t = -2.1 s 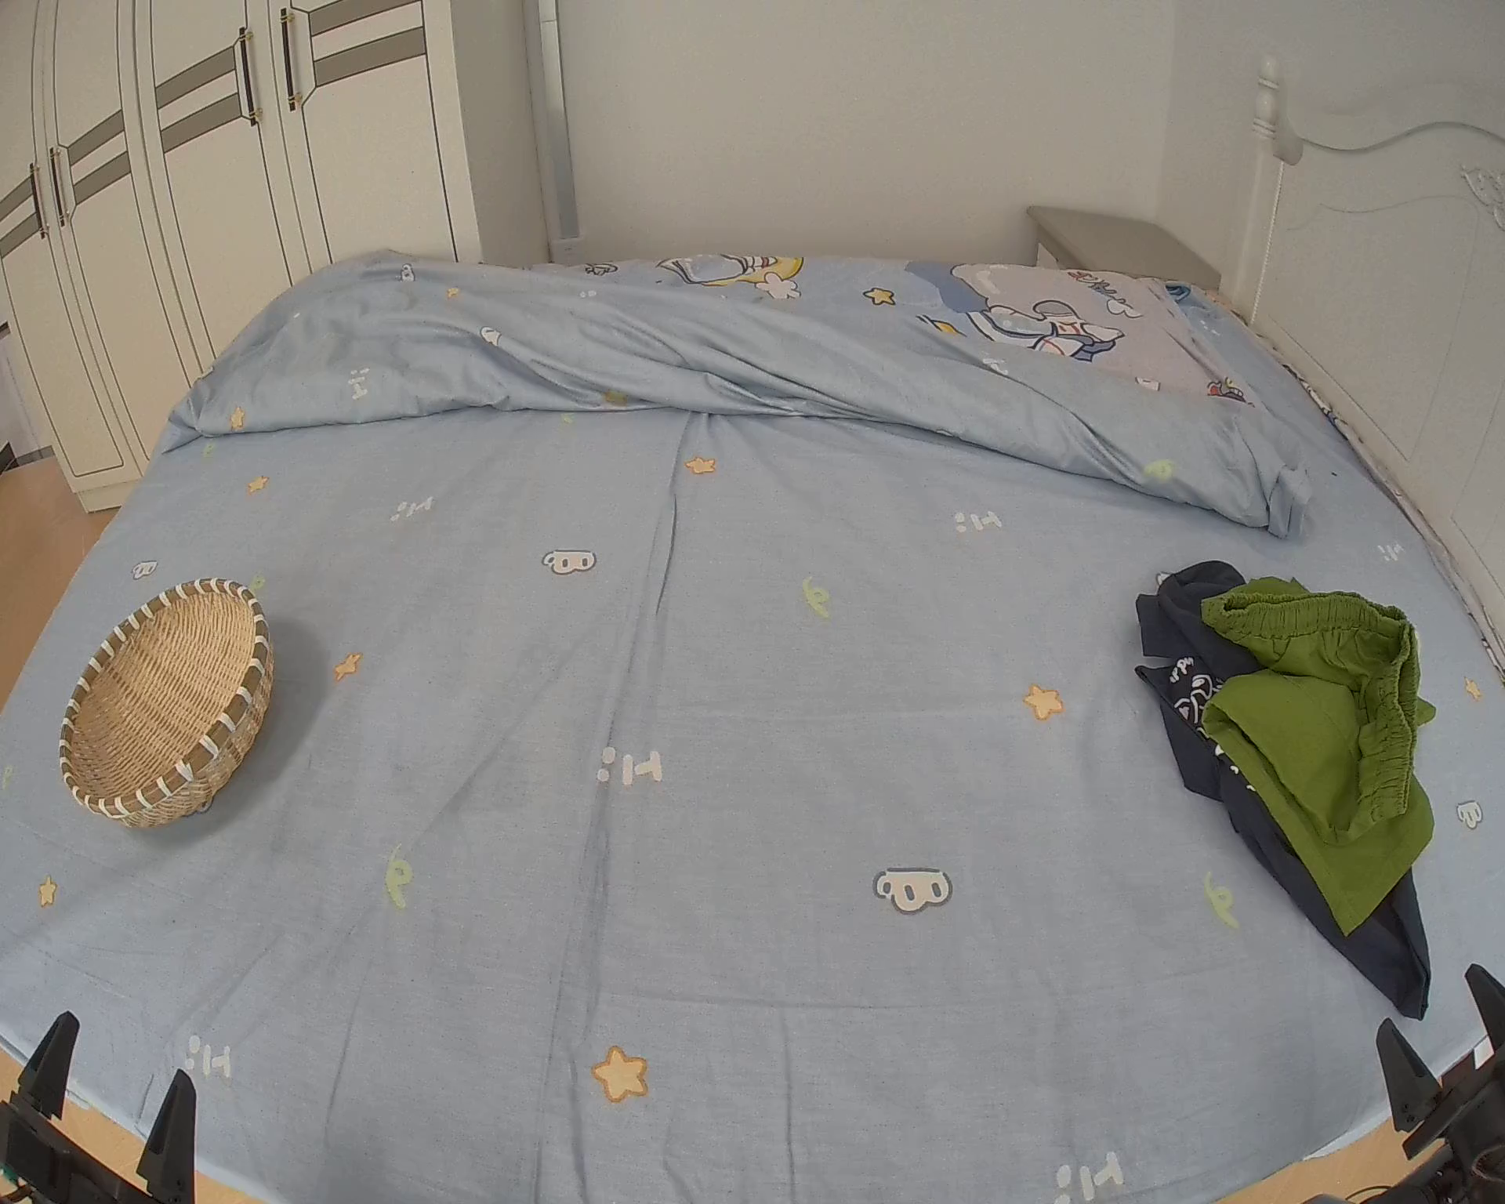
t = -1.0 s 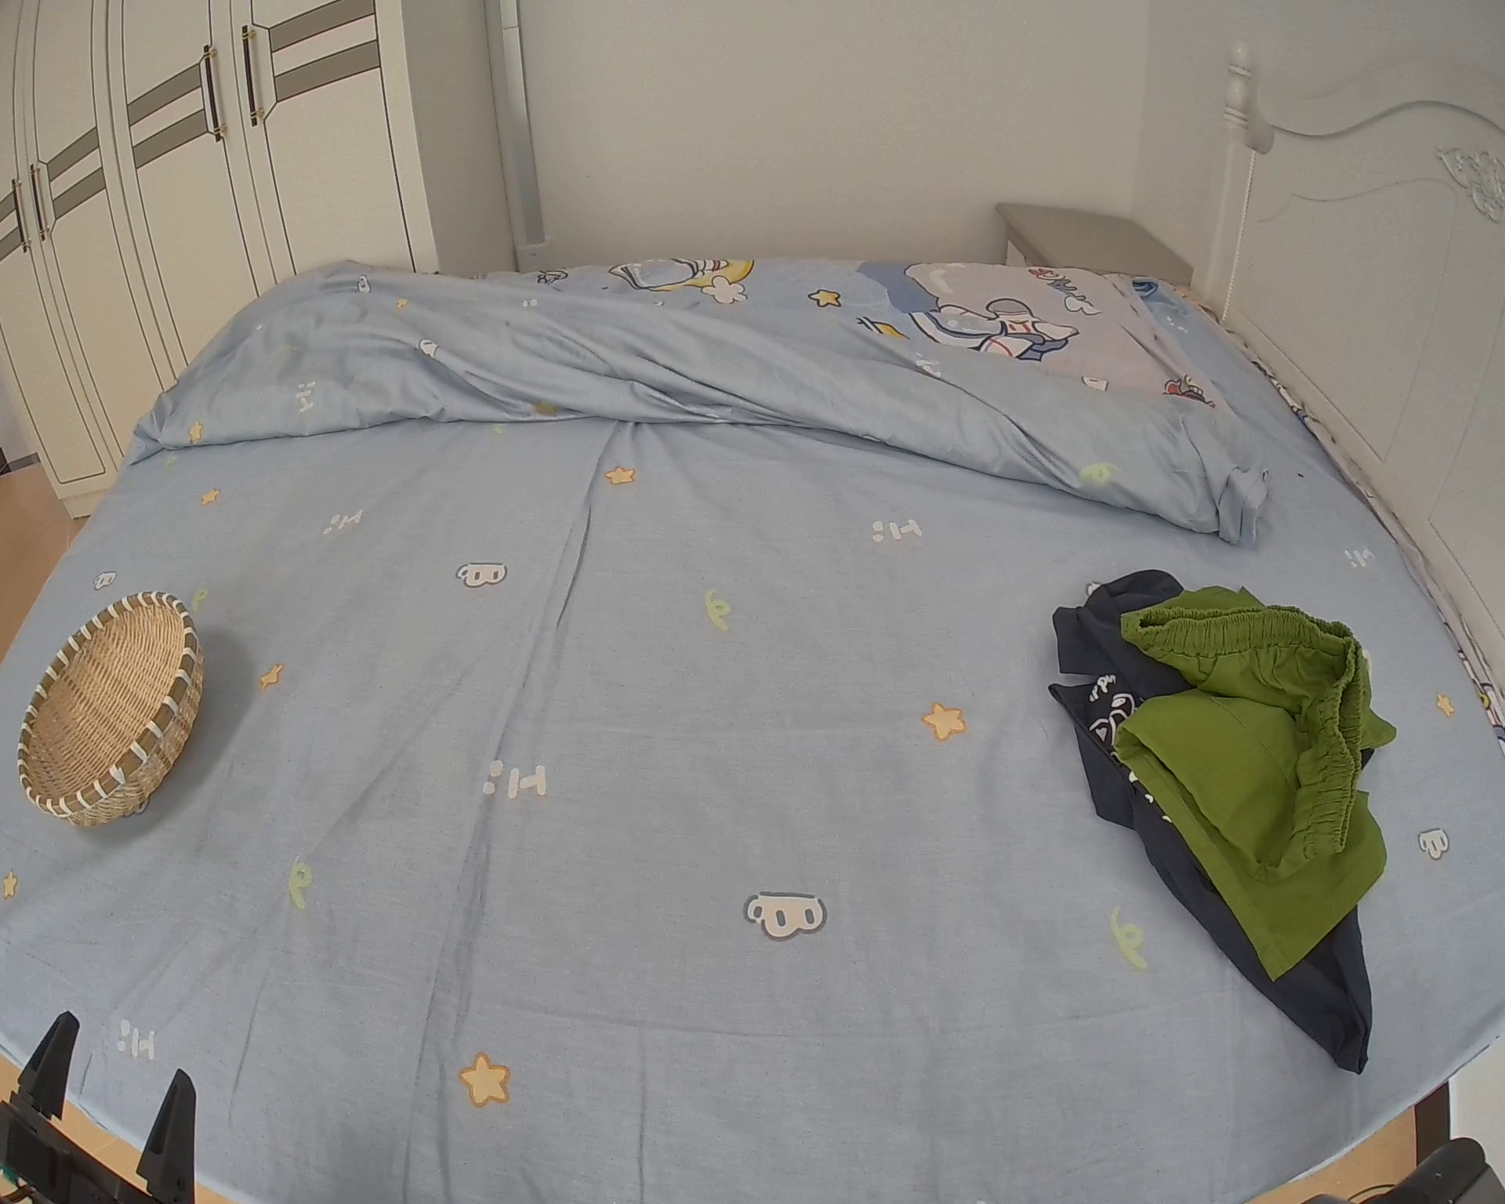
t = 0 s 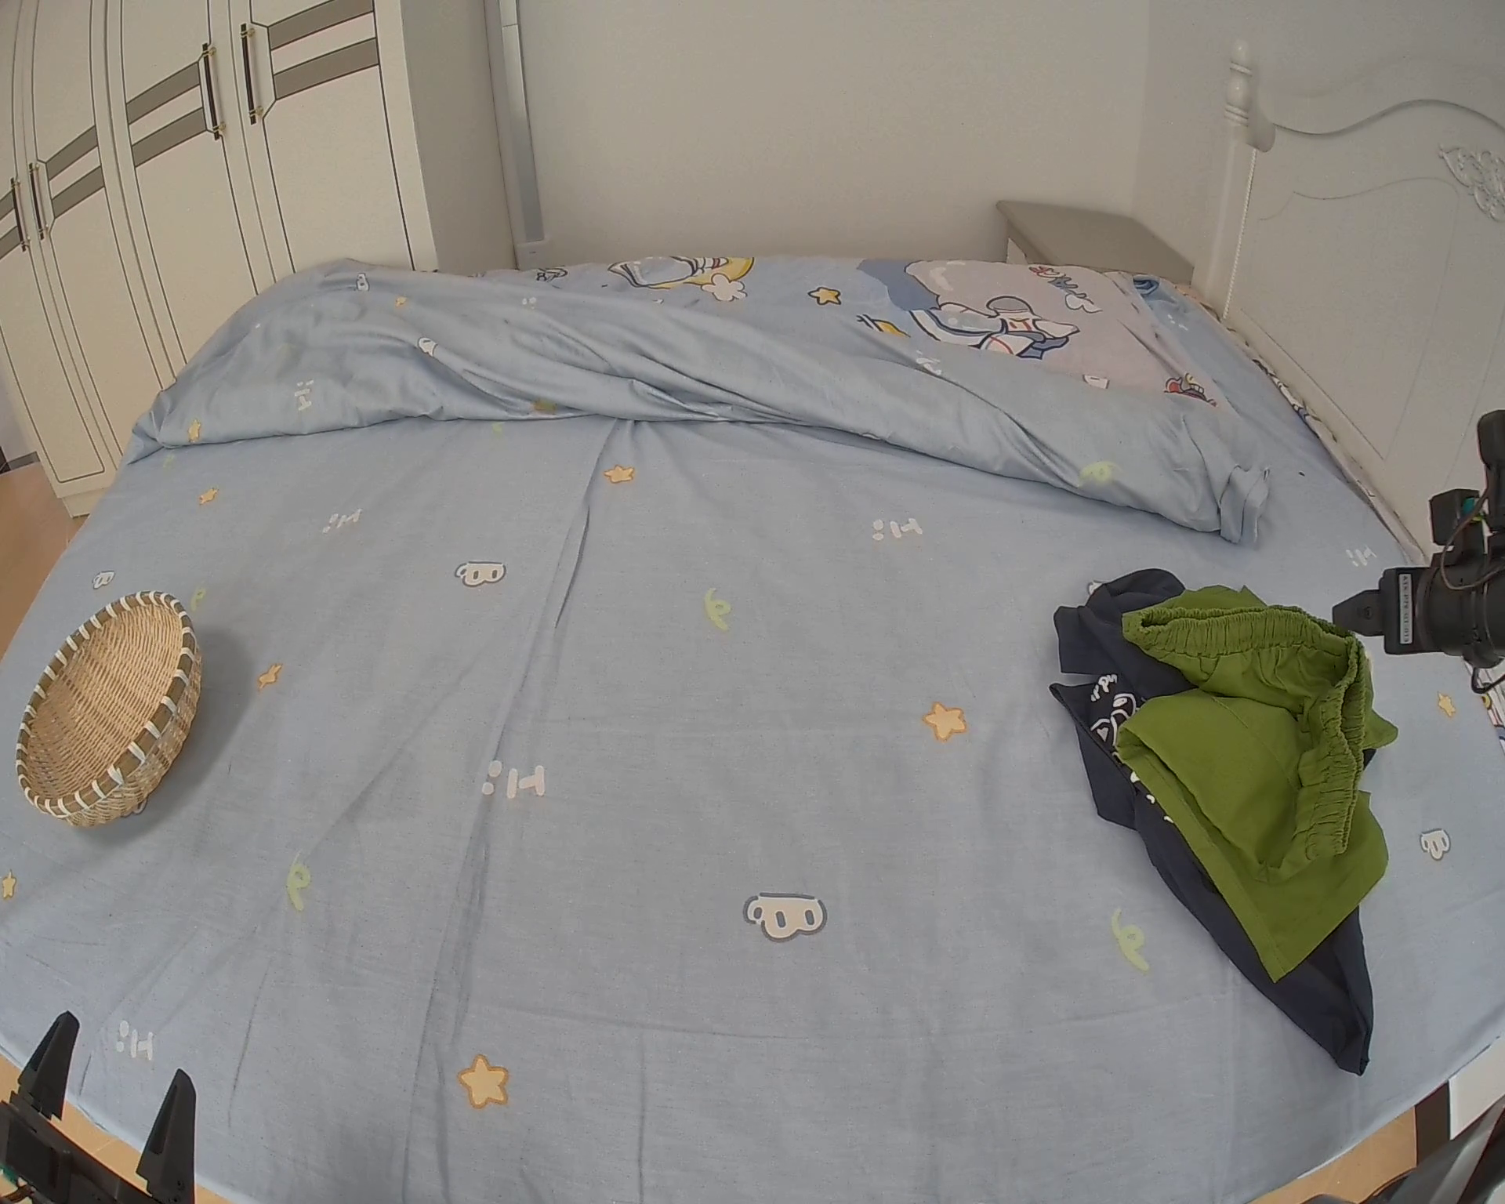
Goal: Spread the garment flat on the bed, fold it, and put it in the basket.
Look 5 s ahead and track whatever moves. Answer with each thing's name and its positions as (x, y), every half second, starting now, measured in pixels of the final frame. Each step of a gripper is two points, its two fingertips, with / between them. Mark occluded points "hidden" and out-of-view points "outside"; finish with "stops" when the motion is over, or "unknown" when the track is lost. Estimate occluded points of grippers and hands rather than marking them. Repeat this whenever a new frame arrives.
green drawstring pants: (1260, 752) (1260, 752) (1260, 752) (1260, 752) (1257, 751) (1254, 750) (1240, 755) (1247, 753) (1293, 746) (1313, 755) (1213, 780)
right gripper: (1331, 616)/(1350, 630) (1284, 663)/(1293, 677) (1289, 656)/(1289, 670) (1303, 661)/(1305, 668) (1295, 671)/(1299, 679) (1288, 682)/(1292, 689) (1268, 703)/(1273, 710) (1256, 708)/(1260, 715) (1255, 708)/(1260, 715) (1233, 714)/(1238, 721) (1049, 727)/(1056, 734)

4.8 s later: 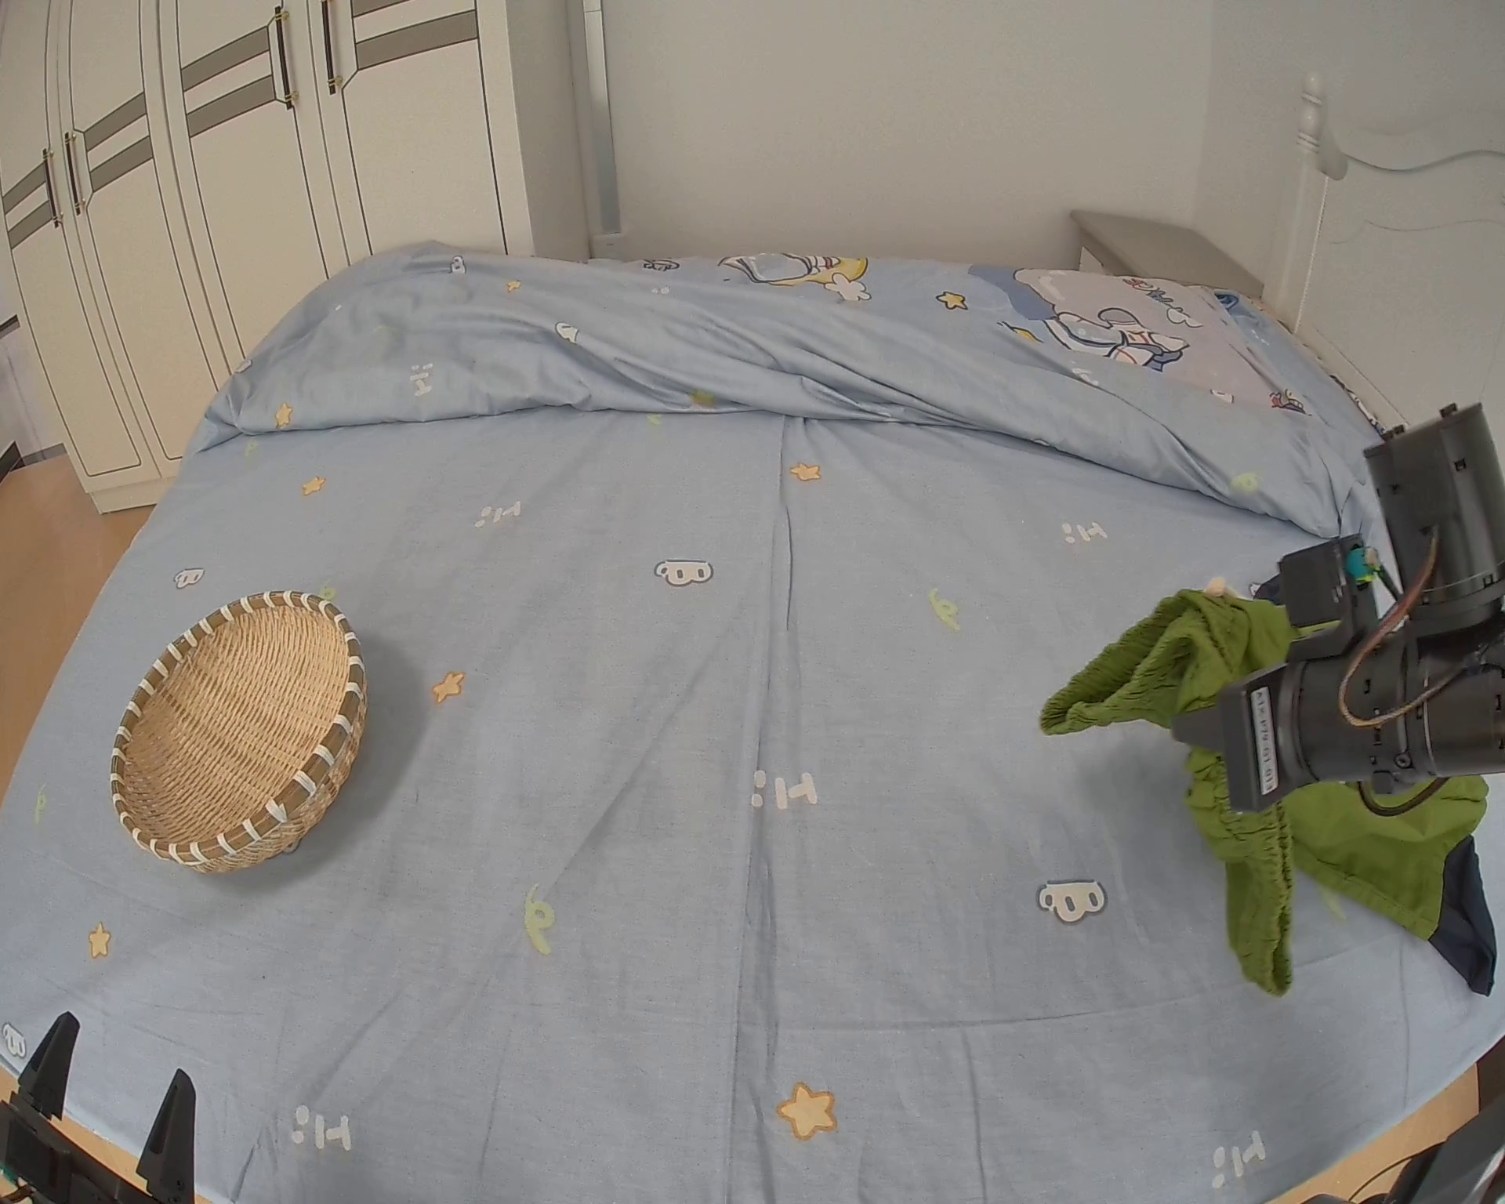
green drawstring pants: (1293, 771) (1094, 792) (929, 816) (858, 875) (863, 894) stops
left gripper: (68, 1014)/(183, 1072) (68, 1014)/(183, 1072) (68, 1014)/(183, 1072) (68, 1014)/(183, 1072) (68, 1014)/(183, 1072) (68, 1014)/(183, 1072) (68, 1014)/(183, 1072) (71, 1011)/(181, 1072) (181, 1025)/(269, 1086) (430, 1119)/(518, 1113) (607, 1126)/(708, 1117)
right gripper: (1171, 727)/(1178, 734) (865, 727)/(872, 734) (604, 715)/(611, 722) (496, 894)/(503, 901) (527, 948)/(536, 955) (416, 938)/(510, 936) (574, 734)/(644, 764) (971, 804)/(990, 818) (1107, 814)/(1120, 825) (1141, 826)/(1153, 837) (1143, 840)/(1155, 849)

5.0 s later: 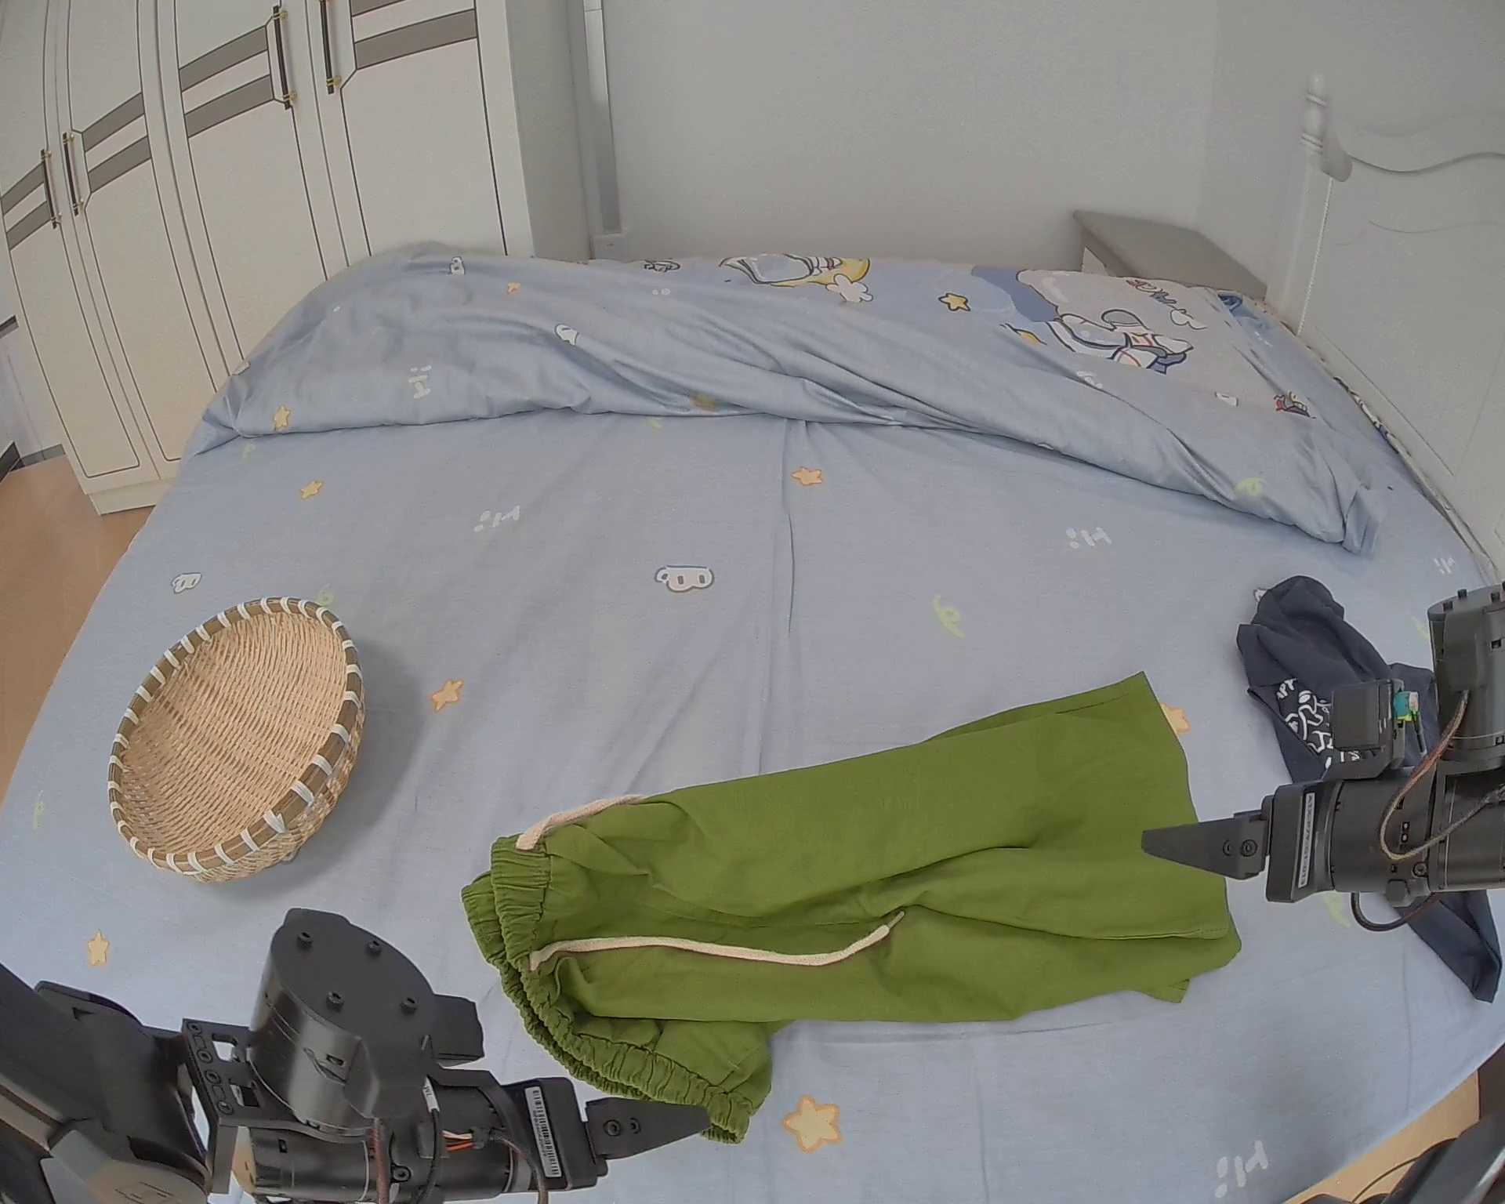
green drawstring pants: (863, 896) (863, 896) (863, 896) (863, 896) (855, 876) (835, 831) (825, 815) stops
left gripper: (607, 1126)/(708, 1117) (656, 1093)/(752, 1079) (684, 1084)/(788, 1068) (699, 1091)/(747, 1084) (673, 1045)/(687, 1043) (551, 859)/(563, 856) (490, 770)/(499, 766) (484, 771)/(494, 767) stops
right gripper: (1143, 840)/(1155, 849) (1136, 851)/(1148, 861) (1131, 858)/(1143, 868) (1131, 858)/(1143, 868) (1131, 875)/(1151, 881) (1138, 960)/(1197, 918) (1126, 1056)/(1197, 998) (1089, 1092)/(1157, 1049) (1048, 1085)/(1116, 1048) (1023, 1053)/(1081, 1028) (1019, 1025)/(1063, 1008)

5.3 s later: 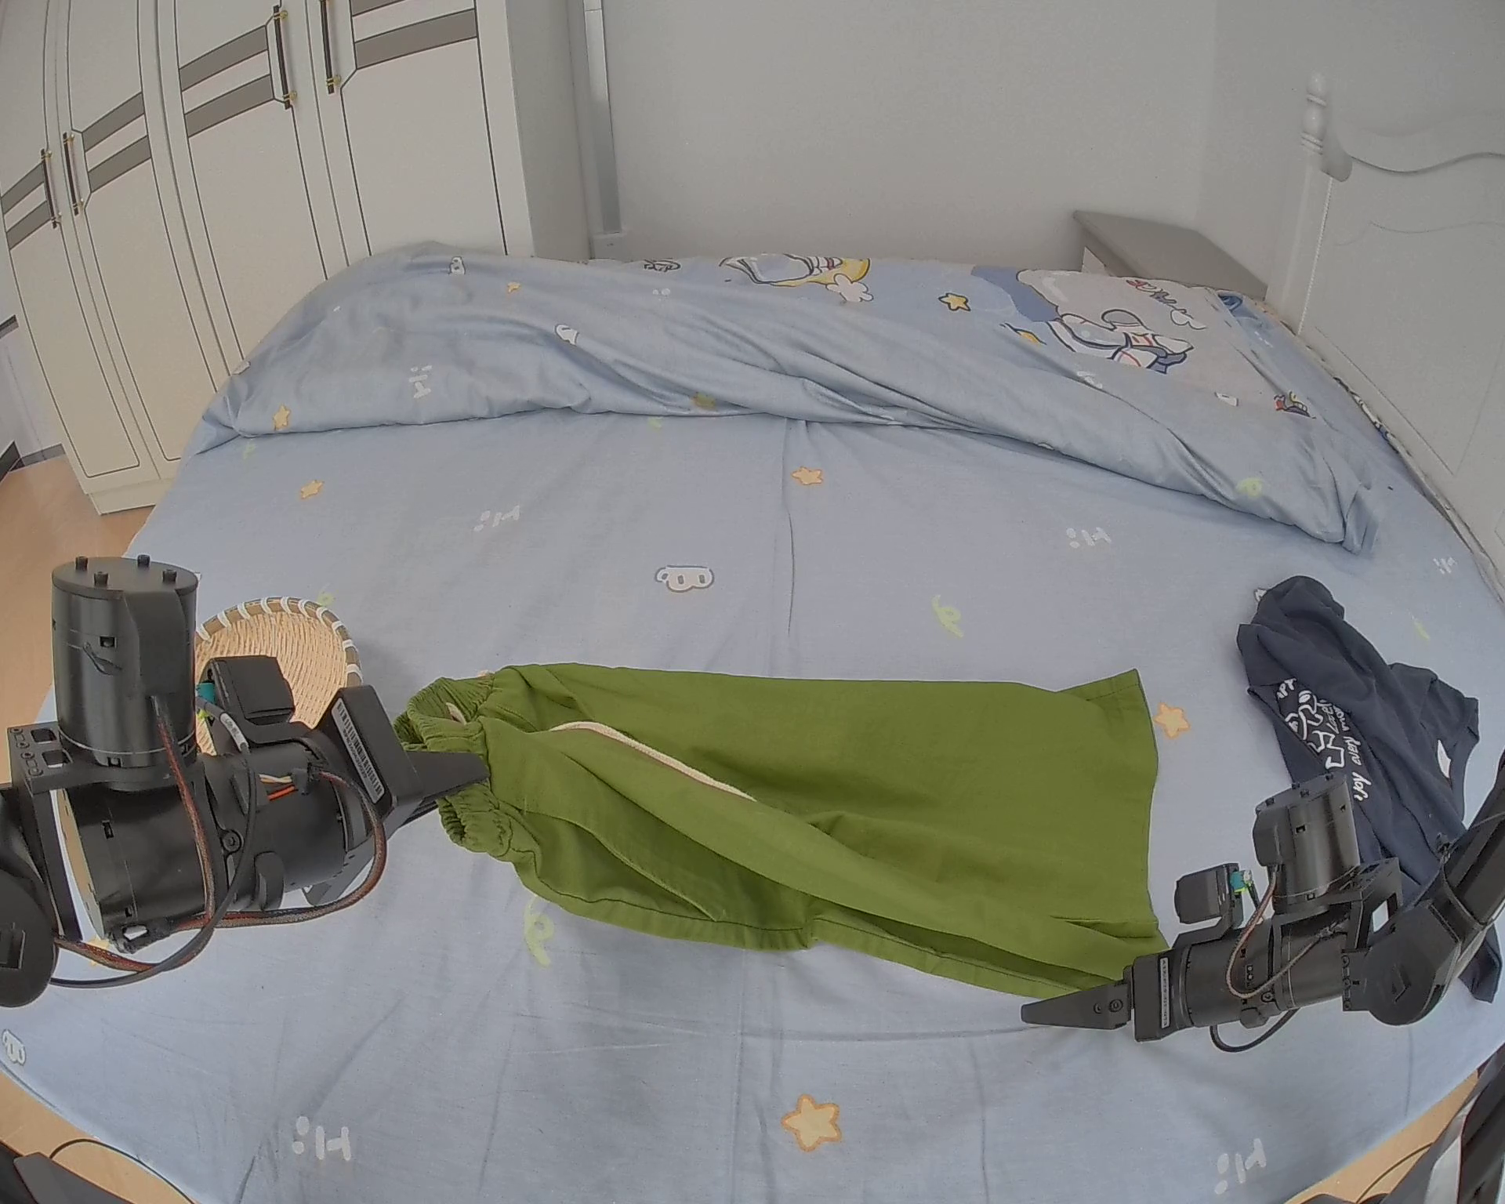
green drawstring pants: (816, 816) (815, 819) (814, 821) (812, 826) (804, 854) (796, 869) (796, 889) (805, 916) stops
left gripper: (477, 771)/(487, 767) (477, 771)/(487, 767) (477, 771)/(487, 767) (475, 783)/(484, 778) (459, 851)/(468, 847) (440, 918)/(449, 914) (435, 944)/(444, 939) stops
right gripper: (1021, 1014)/(1061, 999) (1043, 1002)/(1066, 994) (1062, 991)/(1071, 990) (1077, 994)/(1085, 994) (1127, 1006)/(1134, 1006) (1170, 955)/(1177, 955) (1173, 971)/(1181, 970) (1169, 1050)/(1178, 1046) (1151, 1086)/(1165, 1076) (1125, 1122)/(1145, 1103) (1103, 1140)/(1132, 1116)

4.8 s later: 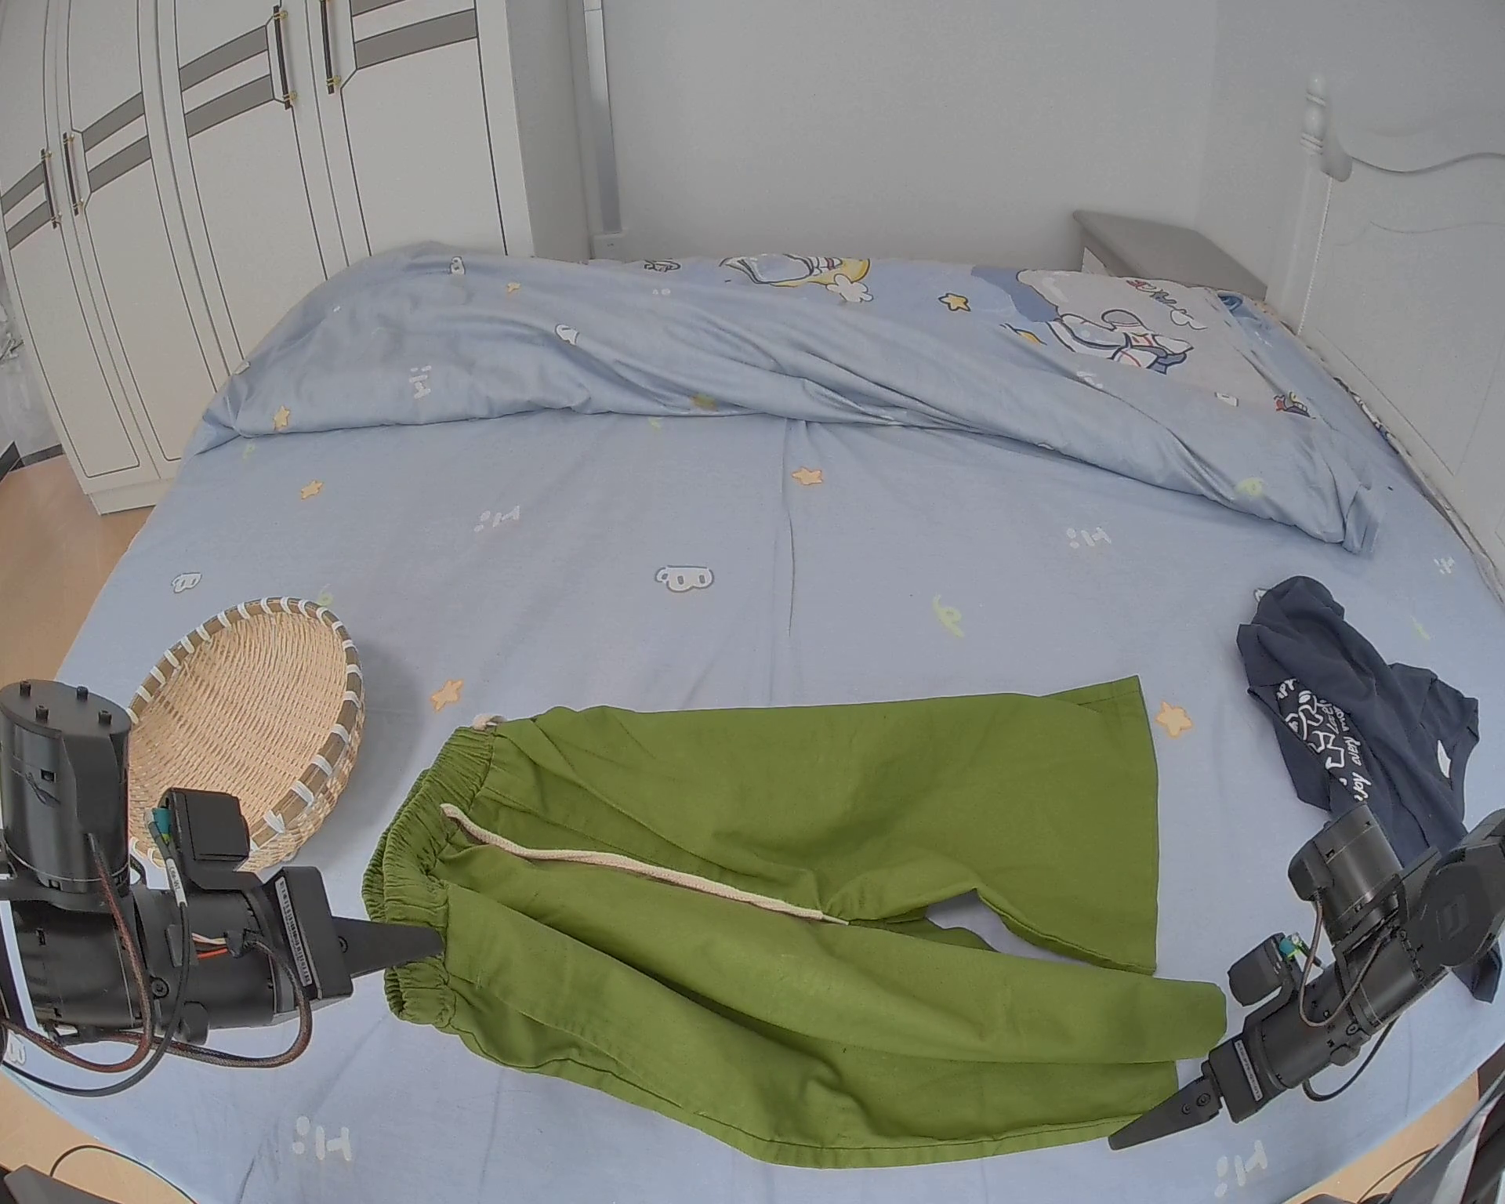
green drawstring pants: (809, 924) (809, 924) (809, 924) (813, 937) (827, 962) (839, 975) (846, 978) (852, 980) stops
left gripper: (435, 945)/(444, 941) (435, 944)/(444, 939) (435, 944)/(444, 940) (434, 981)/(443, 977) (435, 1062)/(445, 1060) (441, 1099)/(451, 1097) (448, 1097)/(458, 1094) (455, 1094)/(464, 1092) (456, 1098)/(474, 1095) (435, 1082)/(486, 1075) (394, 1003)/(454, 980)
right gripper: (1110, 1143)/(1133, 1119) (1091, 1136)/(1130, 1111) (1105, 1128)/(1127, 1115) (1153, 1133)/(1160, 1129) (1191, 1151)/(1198, 1148) (1205, 1160)/(1212, 1157) (1210, 1161)/(1217, 1158) (1215, 1161)/(1222, 1159) (1213, 1164)/(1221, 1160) (1202, 1167)/(1216, 1156) (1208, 1117)/(1222, 1111)

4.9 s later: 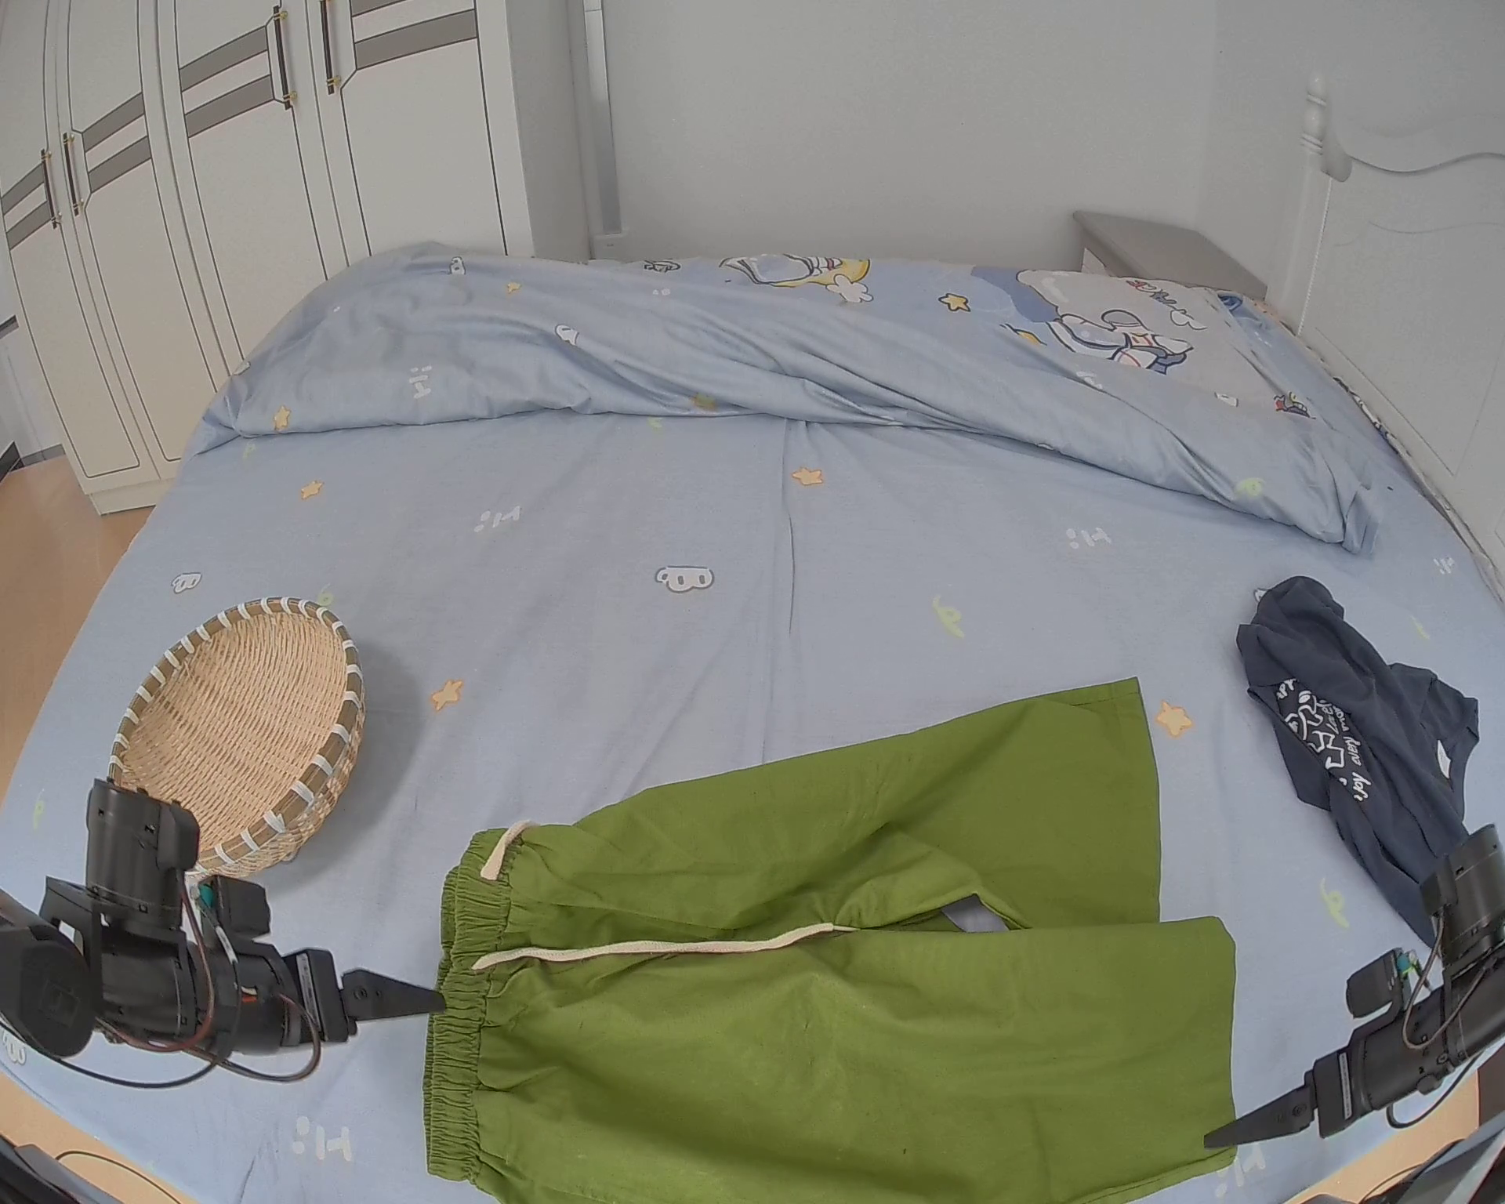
green drawstring pants: (849, 990) (849, 990) (849, 990) (849, 991) (849, 992) (853, 994) (864, 1002) (888, 1014) stops
left gripper: (386, 1018)/(444, 1002) (426, 940)/(494, 891) (460, 880)/(537, 806) (469, 897)/(550, 824) (478, 914)/(564, 843) (497, 906)/(555, 867) (557, 940)/(571, 935) (637, 1077)/(663, 1077) (621, 1124)/(696, 1134) (485, 991)/(573, 957) (502, 972)/(592, 923)
right gripper: (1204, 1141)/(1218, 1133) (1224, 1020)/(1238, 1020) (1238, 926)/(1252, 931) (1230, 937)/(1245, 939) (1222, 948)/(1238, 948) (1217, 956)/(1233, 956) (1213, 960)/(1230, 960) (1212, 964)/(1229, 964) (1205, 976)/(1222, 976) (1206, 984)/(1222, 982) (1203, 993)/(1219, 990)

